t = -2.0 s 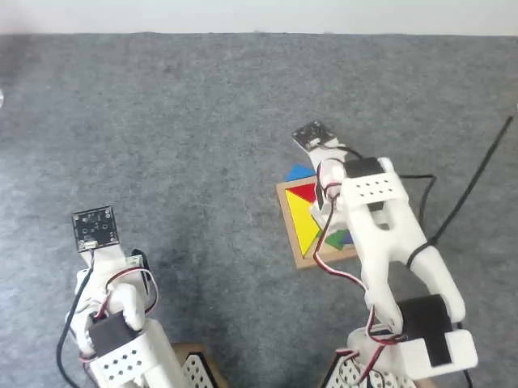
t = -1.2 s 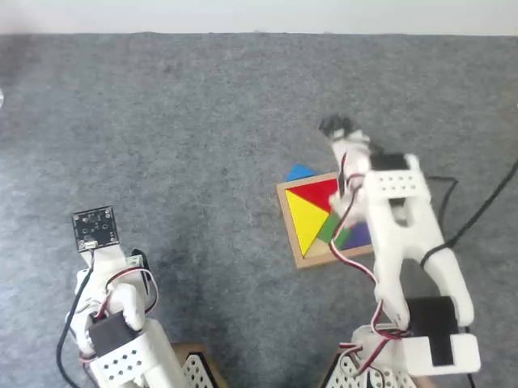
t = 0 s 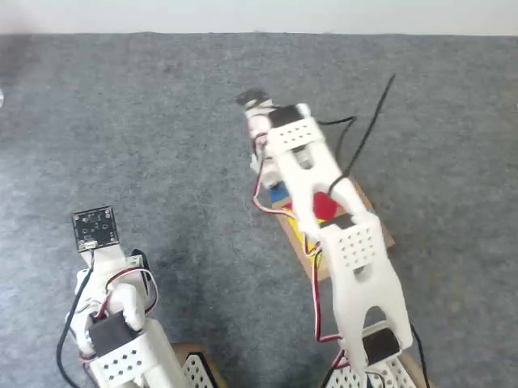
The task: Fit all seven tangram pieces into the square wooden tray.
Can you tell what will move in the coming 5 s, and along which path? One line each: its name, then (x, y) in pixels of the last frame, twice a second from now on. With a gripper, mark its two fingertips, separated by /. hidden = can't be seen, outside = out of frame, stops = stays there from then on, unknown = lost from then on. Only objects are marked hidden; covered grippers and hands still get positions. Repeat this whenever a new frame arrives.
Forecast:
small blue triangle: (280, 192) (264, 203) (264, 203) (264, 203) (271, 201) (280, 198) (294, 197) (310, 216) (321, 244) (331, 253) (342, 254)
right gripper: (278, 184)/(286, 181) (241, 207)/(248, 202) (258, 199)/(260, 185) (270, 208)/(265, 189) (275, 208)/(270, 192) (280, 202)/(277, 192) (289, 198)/(293, 193) (305, 212)/(314, 210) (316, 238)/(324, 236) (326, 248)/(335, 247) (337, 249)/(346, 247)

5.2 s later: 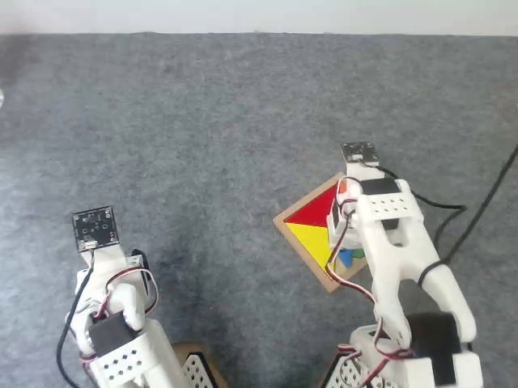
small blue triangle: (346, 255) (348, 257) (350, 260) (350, 261) (350, 260) (354, 258) (353, 255) (344, 261) (340, 262) stops
left gripper: (121, 257)/(131, 255) (121, 257)/(131, 255) (121, 257)/(131, 255) (121, 257)/(131, 255) (121, 257)/(131, 255) (121, 257)/(131, 255) (121, 257)/(131, 255) (121, 257)/(131, 255) (121, 257)/(131, 255) (121, 257)/(131, 255) (114, 259)/(120, 257)
right gripper: (342, 249)/(351, 247) (343, 251)/(353, 250) (344, 253)/(354, 252) (345, 254)/(355, 253) (345, 254)/(355, 252) (349, 252)/(358, 251) (360, 253)/(368, 253) (352, 258)/(360, 256) (350, 255)/(358, 254) (356, 252)/(364, 250) (365, 261)/(372, 259)

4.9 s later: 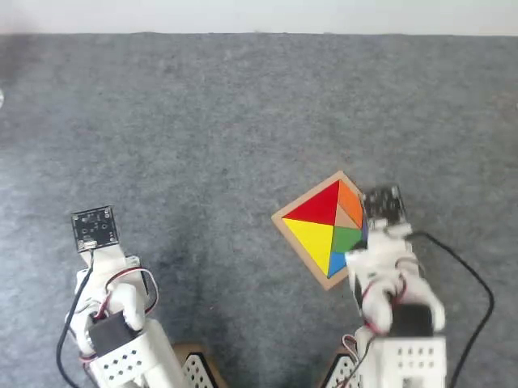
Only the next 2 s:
left gripper: (118, 259)/(124, 257) (96, 259)/(103, 255) (126, 254)/(134, 252) stops

